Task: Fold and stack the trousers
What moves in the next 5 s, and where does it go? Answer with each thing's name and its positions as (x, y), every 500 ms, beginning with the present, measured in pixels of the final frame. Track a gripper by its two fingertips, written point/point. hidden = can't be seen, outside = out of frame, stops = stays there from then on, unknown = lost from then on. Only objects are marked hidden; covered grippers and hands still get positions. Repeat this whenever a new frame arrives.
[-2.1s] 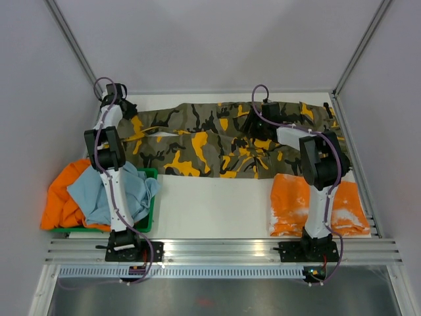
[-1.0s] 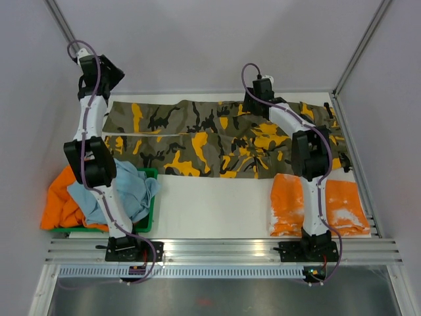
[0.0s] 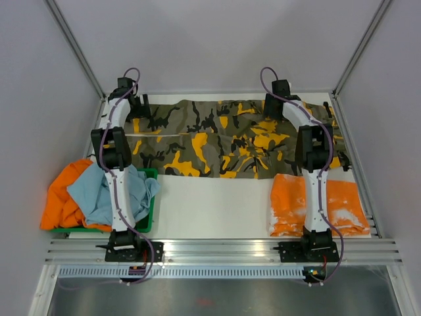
robot's left gripper: (131, 121)/(148, 118) (133, 116)/(150, 112) (133, 111)/(148, 105) (128, 95)/(143, 87) (113, 95)/(128, 82) (119, 126)/(134, 112) (118, 136)/(133, 121) (102, 159)/(110, 139) (107, 160)/(112, 141) (108, 164)/(116, 148) (102, 152)/(114, 139)
robot's right gripper: (268, 116)/(282, 118) (263, 111)/(278, 113) (254, 101)/(270, 105) (256, 87)/(273, 90) (321, 107)/(340, 122) (335, 159)/(345, 175) (329, 164)/(333, 170) (329, 161)/(329, 161) (331, 146)/(331, 146) stops

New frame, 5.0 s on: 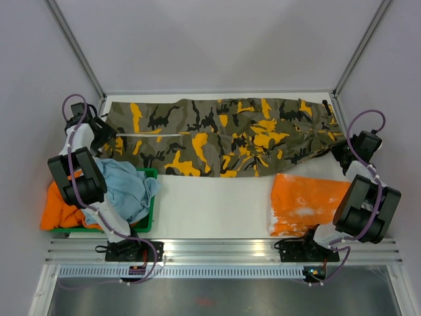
camouflage trousers: (225, 136) (225, 136) (225, 136) (226, 133) (225, 125) (225, 121) stops
robot's left gripper: (102, 152)/(114, 139) (115, 166)/(127, 154) (116, 166)/(119, 164) (116, 153)/(116, 153) (107, 131)/(107, 131) (108, 110)/(108, 110) (115, 108)/(115, 108) (115, 99)/(115, 99) (115, 107)/(119, 101) (101, 100)/(111, 88) (109, 119)/(113, 107)
robot's right gripper: (330, 146)/(330, 146) (330, 147)/(330, 147) (329, 148)/(329, 148) (329, 147)/(329, 147) (338, 126)/(338, 126) (331, 104)/(331, 104) (321, 97)/(321, 97) (317, 93)/(317, 93) (313, 91)/(316, 94) (301, 80)/(308, 85) (285, 93)/(293, 97)

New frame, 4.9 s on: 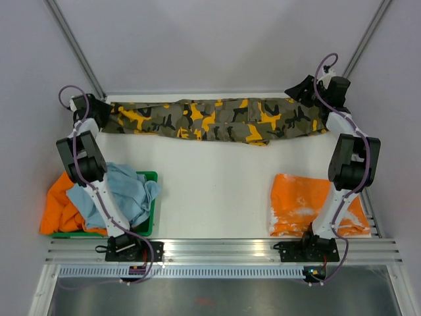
robot's left gripper: (109, 118)/(113, 106) (113, 113)/(116, 102) (113, 108)/(114, 106) (107, 93)/(107, 93) (107, 105)/(112, 93) (106, 108)/(111, 97) (112, 109)/(115, 100) (113, 98)/(113, 98) (110, 85)/(114, 76) (103, 117)/(111, 103) (107, 121)/(111, 110)
robot's right gripper: (285, 91)/(293, 95) (284, 94)/(292, 98) (282, 96)/(290, 99) (280, 97)/(288, 101) (277, 103)/(285, 106) (276, 104)/(284, 107) (275, 104)/(283, 108) (273, 108)/(280, 111) (269, 111)/(277, 114) (268, 115)/(276, 118) (267, 123)/(274, 127)

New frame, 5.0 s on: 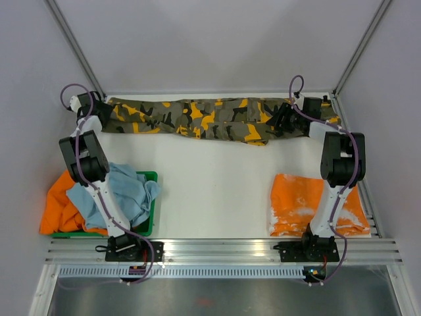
robot's left gripper: (106, 121)/(110, 109) (115, 118)/(116, 115) (113, 115)/(113, 115) (106, 110)/(106, 110) (102, 131)/(110, 117) (111, 113)/(111, 113) (145, 105)/(153, 100) (123, 123)/(130, 112) (127, 135)/(133, 124) (128, 129)/(131, 122) (128, 131)/(128, 131)
robot's right gripper: (267, 123)/(274, 127) (267, 124)/(274, 127) (267, 124)/(274, 127) (267, 127)/(275, 130) (267, 128)/(275, 132) (275, 124)/(275, 124) (311, 103)/(323, 110) (313, 117)/(326, 124) (310, 122)/(322, 131) (312, 120)/(320, 126) (316, 128)/(316, 128)

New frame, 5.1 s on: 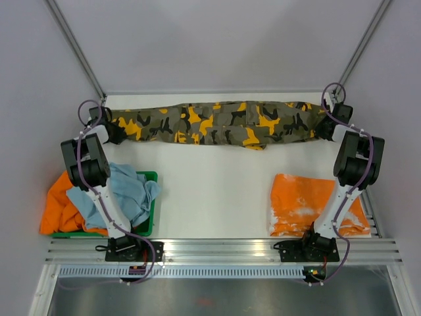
camouflage trousers: (225, 124) (224, 137) (223, 138) (222, 138) (222, 138) (222, 138) (228, 137) (240, 136) (249, 137) (252, 138) (253, 138)
robot's left gripper: (126, 137)/(126, 137) (118, 146)/(119, 144) (92, 131)/(107, 119) (94, 144)/(110, 138) (98, 143)/(107, 140) (102, 142)/(102, 142) (110, 107)/(110, 107) (181, 112)/(181, 112) (219, 125)/(219, 125) (233, 128)/(233, 128) (241, 134)/(247, 133)
robot's right gripper: (316, 132)/(316, 132) (317, 144)/(318, 145) (308, 116)/(322, 123) (298, 110)/(310, 118) (289, 96)/(301, 104) (293, 98)/(306, 106) (289, 125)/(302, 133) (284, 142)/(297, 150) (282, 141)/(297, 151) (284, 141)/(299, 151) (289, 134)/(305, 144)

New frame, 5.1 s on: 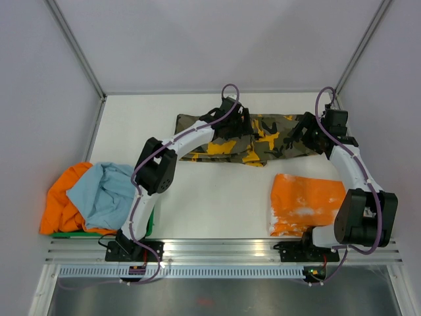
camouflage trousers: (254, 138) (254, 138) (254, 138) (254, 138) (231, 135) (200, 131) (212, 131) (229, 129) (236, 133) stops
robot's left gripper: (237, 135)/(252, 132) (183, 120)/(201, 113) (169, 139)/(183, 132) (177, 140)/(178, 139) (155, 128)/(155, 128) (143, 98)/(143, 98) (208, 102)/(208, 102) (251, 97)/(251, 97) (252, 122)/(270, 118) (218, 117)/(235, 112) (208, 143)/(208, 143)
robot's right gripper: (289, 134)/(305, 144) (268, 128)/(284, 133) (263, 114)/(277, 117) (281, 113)/(298, 117) (267, 132)/(283, 135) (262, 134)/(278, 138) (289, 124)/(305, 132) (305, 116)/(320, 126) (304, 115)/(319, 124) (280, 114)/(292, 120) (274, 147)/(275, 147)

